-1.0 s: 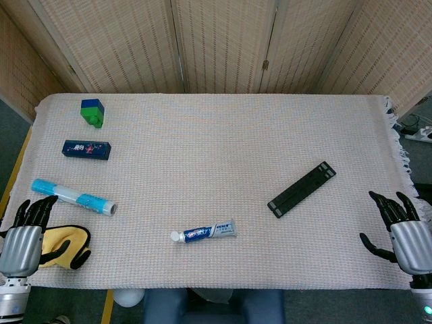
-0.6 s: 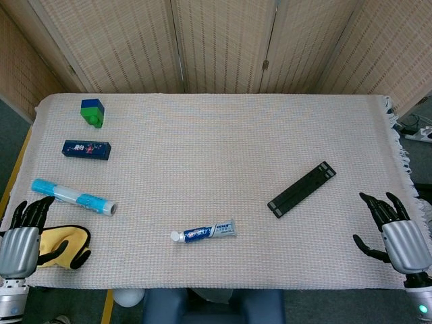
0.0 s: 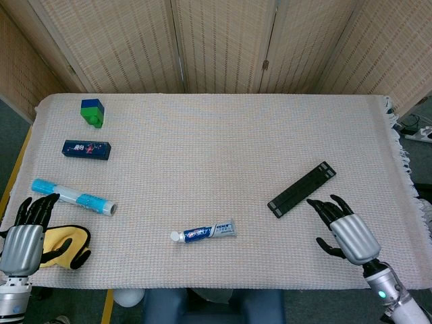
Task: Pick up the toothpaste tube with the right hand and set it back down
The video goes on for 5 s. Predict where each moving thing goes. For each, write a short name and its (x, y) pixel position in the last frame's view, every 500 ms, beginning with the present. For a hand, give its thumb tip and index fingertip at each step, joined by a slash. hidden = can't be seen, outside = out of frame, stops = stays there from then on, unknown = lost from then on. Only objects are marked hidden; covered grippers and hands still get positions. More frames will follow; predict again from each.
blue and white toothpaste tube: (205, 232) (205, 232) (205, 232) (205, 232) (205, 233) (212, 224) (229, 204) (231, 200) (230, 203) (228, 205) (226, 205)
left robot hand: (71, 239)/(59, 194) (70, 241)/(57, 196) (66, 242)/(53, 197) (64, 242)/(52, 197) (61, 243)/(47, 198) (72, 238)/(63, 194) (122, 225)/(134, 198) (158, 225)/(183, 208) (168, 226)/(194, 212) (164, 225)/(188, 211) (165, 225)/(188, 209)
right robot hand: (317, 239)/(306, 200) (251, 242)/(227, 212) (211, 242)/(191, 220) (210, 241)/(193, 222) (208, 239)/(194, 223) (212, 230)/(199, 214) (227, 209)/(214, 194) (227, 206)/(215, 191) (226, 208)/(214, 193) stops

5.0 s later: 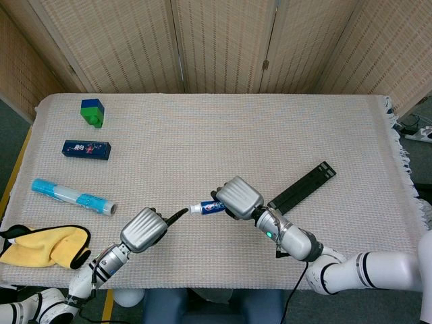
blue and white toothpaste tube: (226, 205) (227, 207) (209, 219) (191, 228) (184, 228) (183, 228) (196, 223) (221, 219) stops
left robot hand: (165, 225)/(188, 209) (155, 227)/(162, 183) (150, 213)/(163, 170) (167, 217)/(177, 172) (179, 221)/(187, 177) (183, 223)/(191, 178) (173, 218)/(179, 173) (162, 214)/(164, 171) (138, 206)/(133, 164) (99, 206)/(88, 166) (70, 211)/(64, 177)
right robot hand: (225, 210)/(212, 194) (230, 213)/(222, 197) (213, 226)/(206, 210) (194, 234)/(187, 218) (186, 234)/(179, 219) (183, 234)/(177, 219) (196, 230)/(190, 214) (220, 225)/(211, 210) (241, 212)/(224, 186) (299, 198)/(285, 174) (346, 207)/(335, 180)

